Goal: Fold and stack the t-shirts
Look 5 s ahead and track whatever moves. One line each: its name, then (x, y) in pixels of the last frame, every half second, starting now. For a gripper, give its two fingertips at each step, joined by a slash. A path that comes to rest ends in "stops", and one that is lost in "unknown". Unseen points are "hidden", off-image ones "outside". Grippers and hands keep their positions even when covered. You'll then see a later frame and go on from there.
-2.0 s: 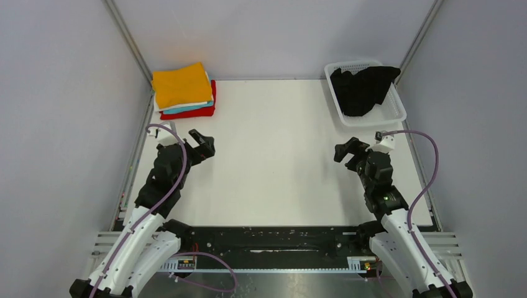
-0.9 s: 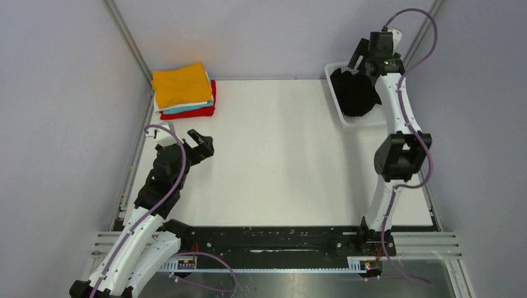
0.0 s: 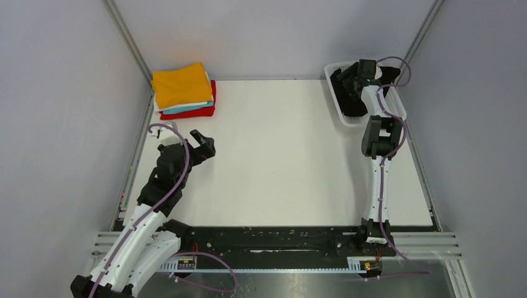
black t-shirt: (362, 89) (360, 88) (344, 69) (288, 75) (265, 168) (273, 177) stops
robot's left gripper: (190, 147)/(211, 138) (190, 148)/(211, 138) (190, 147)/(210, 138) (188, 151)/(208, 141) (187, 160)/(206, 147) (206, 192)/(225, 180) (210, 205)/(229, 195) (224, 199)/(227, 198) (223, 198)/(223, 198) (223, 192)/(223, 192) (222, 191)/(222, 191)
robot's right gripper: (337, 76)/(346, 91) (337, 79)/(337, 79) (349, 30)/(350, 30) (288, 27)/(289, 27) (300, 142)/(311, 144) (329, 150)/(351, 156) (309, 161)/(330, 163) (311, 159)/(333, 161) (294, 155)/(316, 154) (263, 167)/(281, 161) (269, 176)/(283, 171)

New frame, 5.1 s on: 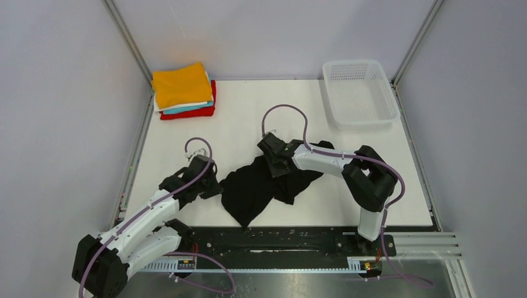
black t-shirt: (274, 177) (268, 172) (263, 152) (266, 153) (261, 171) (265, 170) (265, 177) stops
white plastic basket: (360, 92) (360, 92) (360, 92) (360, 92) (360, 92) (360, 92) (360, 92) (360, 92) (361, 92) (368, 92) (371, 92)
robot's left gripper: (221, 190)/(221, 190) (216, 181)/(216, 181) (185, 128)/(185, 128) (93, 107)/(93, 107) (118, 56)/(118, 56) (192, 82)/(213, 80) (196, 100)/(219, 94) (207, 151)/(227, 144) (204, 160)/(223, 149) stops
robot's right gripper: (276, 174)/(282, 171) (300, 165)/(300, 165) (331, 126)/(331, 126) (380, 112)/(380, 112) (364, 96)/(364, 96) (300, 109)/(310, 105) (285, 116)/(307, 111) (279, 141)/(299, 139) (294, 127)/(315, 128) (313, 114)/(333, 114) (293, 127)/(308, 113)

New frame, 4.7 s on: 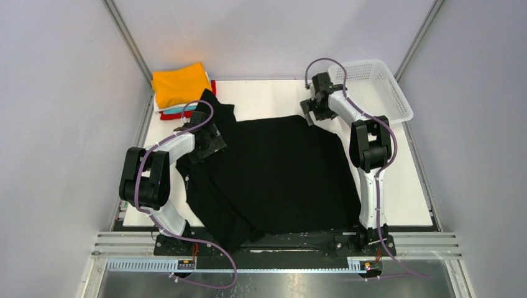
black t-shirt: (265, 177) (265, 177) (266, 176) (266, 175) (266, 175) (266, 173) (267, 169) (268, 169) (269, 168) (276, 162) (280, 148)
robot's left gripper: (204, 160)/(223, 150) (204, 160)/(223, 150) (202, 160)/(221, 149) (200, 160)/(219, 148) (200, 159)/(219, 148) (200, 159)/(219, 148) (200, 159)/(219, 148) (203, 140)/(222, 129) (217, 153)/(236, 144) (246, 128)/(265, 120) (261, 101)/(275, 91)
robot's right gripper: (310, 125)/(330, 118) (297, 131)/(310, 115) (307, 138)/(318, 121) (323, 120)/(337, 104) (318, 120)/(333, 105) (316, 127)/(328, 110) (323, 101)/(340, 88) (286, 107)/(308, 101) (288, 149)/(308, 150) (302, 145)/(321, 152) (301, 132)/(320, 139)

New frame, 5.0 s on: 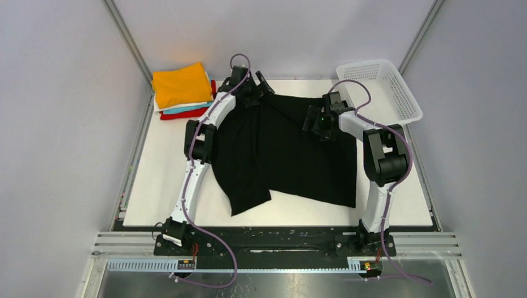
black t-shirt: (280, 147) (279, 147) (279, 147) (279, 147) (279, 148) (278, 149) (278, 151) (277, 152) (276, 158) (279, 157) (279, 152)
robot's left gripper: (261, 100)/(275, 90) (256, 102)/(275, 96) (222, 187)/(245, 182) (224, 205)/(239, 200) (227, 209)/(237, 207) (223, 206)/(223, 206) (217, 218)/(217, 218) (216, 220)/(216, 220) (216, 232)/(216, 232) (228, 226)/(228, 226) (228, 166)/(228, 166)
robot's right gripper: (301, 132)/(320, 139) (313, 146)/(332, 154) (323, 153)/(343, 162) (326, 157)/(346, 166) (330, 159)/(351, 169) (333, 165)/(353, 177) (342, 194)/(360, 209) (351, 194)/(352, 195) (354, 204)/(354, 204) (355, 201)/(355, 201) (351, 176)/(351, 176)

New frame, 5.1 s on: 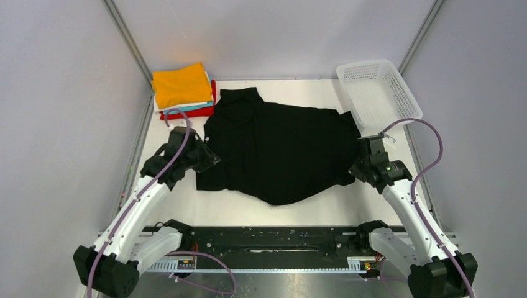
black t-shirt: (279, 150) (277, 142) (277, 138) (277, 137) (277, 137) (277, 137) (276, 143) (271, 162) (269, 174) stops
robot's left gripper: (219, 159)/(219, 159) (207, 138)/(207, 138) (214, 113)/(215, 113) (207, 126)/(225, 115) (191, 181)/(208, 166) (207, 164)/(210, 161) (199, 156)/(199, 156) (184, 183)/(184, 183) (168, 196)/(179, 173) (202, 138)/(221, 125) (216, 108)/(234, 104)
robot's right gripper: (354, 171)/(354, 171) (359, 155)/(359, 155) (352, 133)/(354, 135) (346, 134)/(360, 142) (353, 162)/(367, 171) (354, 161)/(360, 166) (361, 160)/(361, 160) (362, 192)/(362, 193) (363, 179)/(381, 198) (354, 152)/(373, 167) (348, 143)/(368, 155)

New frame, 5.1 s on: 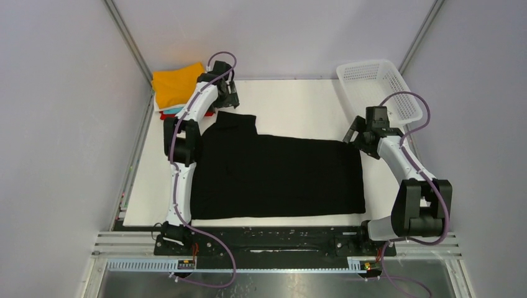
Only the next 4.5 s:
robot's left gripper: (215, 111)/(233, 106) (215, 117)/(228, 114) (220, 116)/(222, 116) (222, 113)/(222, 113) (224, 106)/(225, 106) (226, 104)/(226, 104) (225, 106)/(225, 106) (225, 107)/(226, 107) (226, 110)/(226, 110) (226, 113)/(226, 113)
robot's right gripper: (347, 142)/(368, 153) (347, 142)/(367, 153) (347, 143)/(367, 153) (349, 137)/(369, 147) (338, 137)/(355, 144) (343, 144)/(355, 148) (343, 141)/(354, 145) (349, 126)/(360, 131) (334, 131)/(348, 136) (334, 136)/(347, 143)

